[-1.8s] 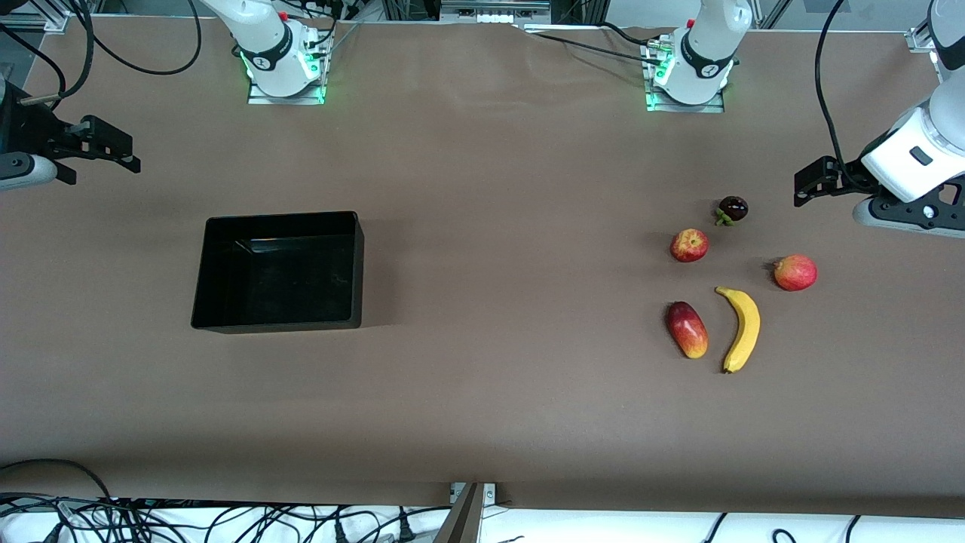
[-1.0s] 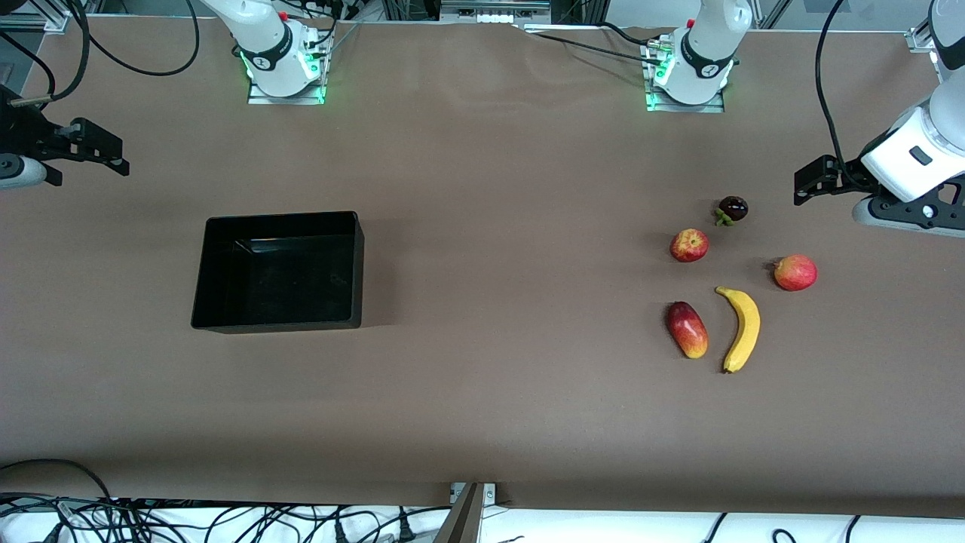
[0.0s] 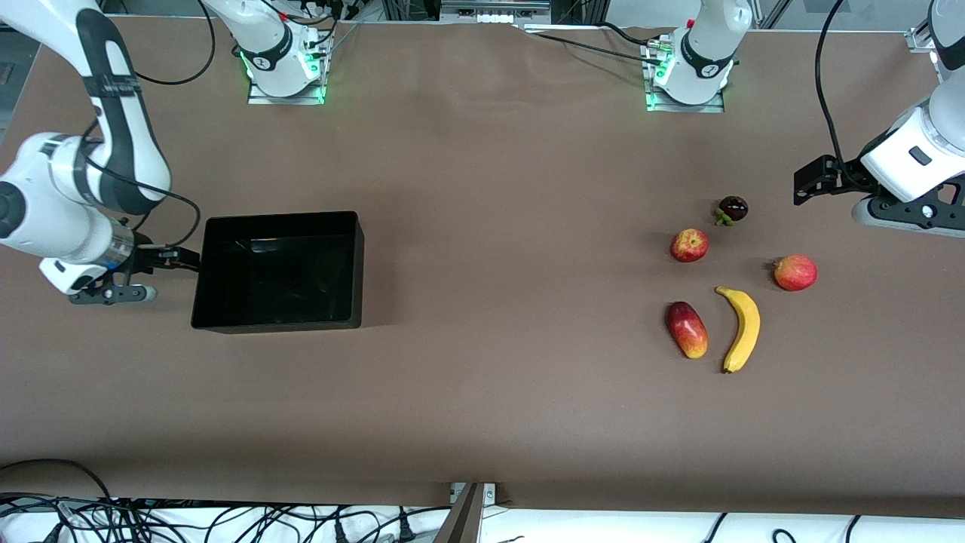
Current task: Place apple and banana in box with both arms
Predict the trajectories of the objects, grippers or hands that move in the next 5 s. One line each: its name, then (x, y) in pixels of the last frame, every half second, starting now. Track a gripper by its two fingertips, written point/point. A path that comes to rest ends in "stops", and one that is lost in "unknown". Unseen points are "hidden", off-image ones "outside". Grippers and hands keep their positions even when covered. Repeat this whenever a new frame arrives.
black box: (279, 271) (279, 271) (273, 278) (269, 289) (332, 284) (443, 266) (523, 257) (556, 257) stops
robot's left gripper: (797, 201)/(858, 209) (797, 201)/(858, 209) (797, 201)/(858, 209) (797, 201)/(858, 209) (798, 201)/(858, 209) (798, 201)/(859, 209) (798, 201)/(859, 209) (787, 193)/(845, 200) (728, 230)/(775, 238) (683, 237)/(724, 245) (671, 242)/(704, 249)
robot's right gripper: (152, 269)/(195, 267) (182, 260)/(220, 260) (199, 262)/(210, 262) (188, 277)/(190, 276) (226, 277)/(228, 277) (354, 250)/(356, 249) (451, 242)/(453, 242) (480, 244)/(482, 244) (476, 250)/(496, 248) (366, 269)/(415, 273) (221, 228)/(275, 230)

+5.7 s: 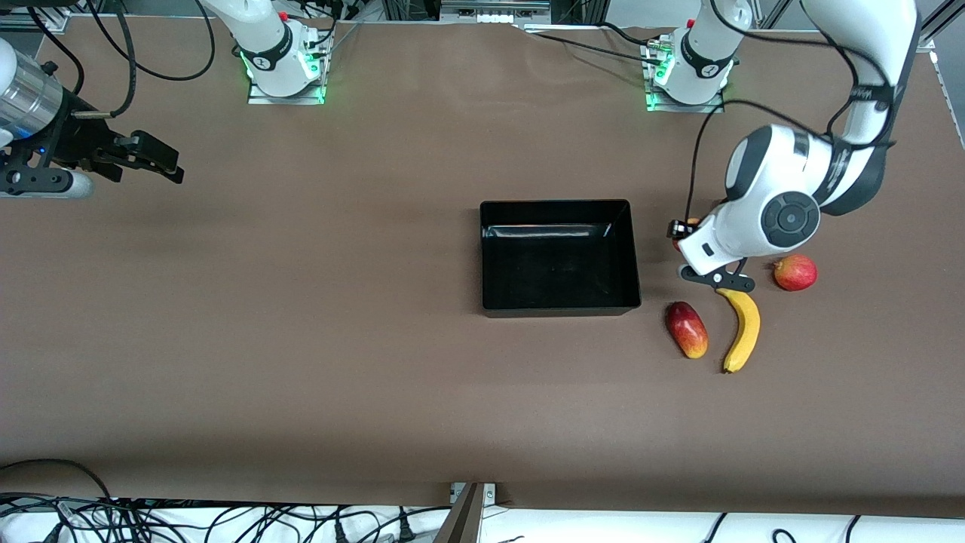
red-yellow apple: (692, 237) hidden hidden hidden (588, 231) (588, 231) (588, 231) (588, 231) (588, 231) (588, 231) hidden
yellow banana: (743, 327) (743, 327) (743, 327) (743, 327) (743, 327) (743, 327) (743, 326) (742, 325) (717, 303) (678, 275) (595, 266)
robot's left gripper: (675, 235)/(704, 240) (600, 229)/(629, 231) (575, 235)/(601, 237) (568, 236)/(602, 236) (617, 247)/(663, 247) (709, 296)/(754, 309) (725, 318)/(764, 334) (735, 323)/(755, 331) (746, 321)/(761, 327) (665, 272)/(681, 278) (542, 250)/(557, 252)
robot's right gripper: (121, 176)/(178, 177) (115, 179)/(173, 178) (107, 178)/(167, 177) (106, 182)/(165, 182) (97, 200)/(157, 200) stops

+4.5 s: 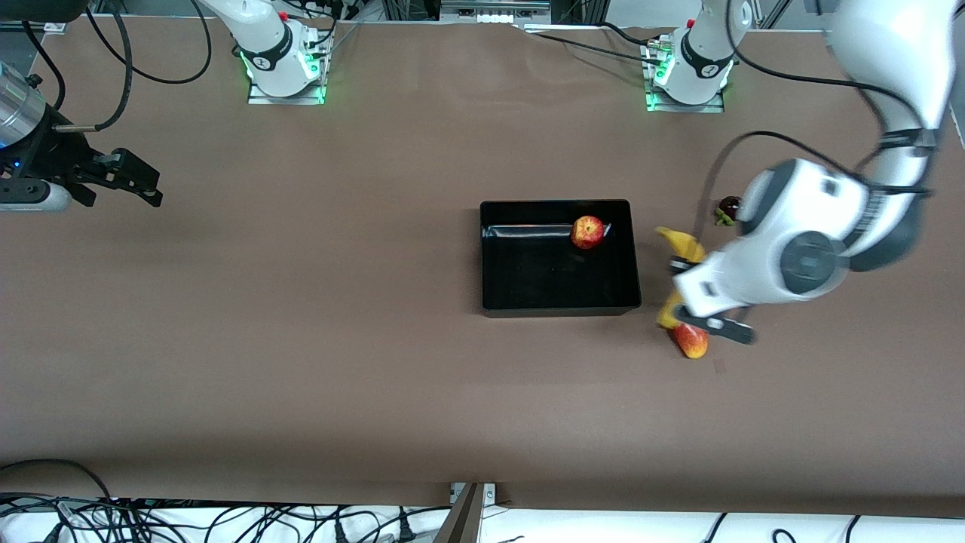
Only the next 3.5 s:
yellow banana: (686, 276) (603, 267) (526, 258) stops
robot's left gripper: (679, 276)/(695, 282) (549, 251)/(564, 254) (525, 255)/(539, 257) (521, 261)/(554, 263) (602, 258)/(651, 253) (695, 234)/(752, 240) (793, 208)/(857, 208) (788, 188)/(849, 188)

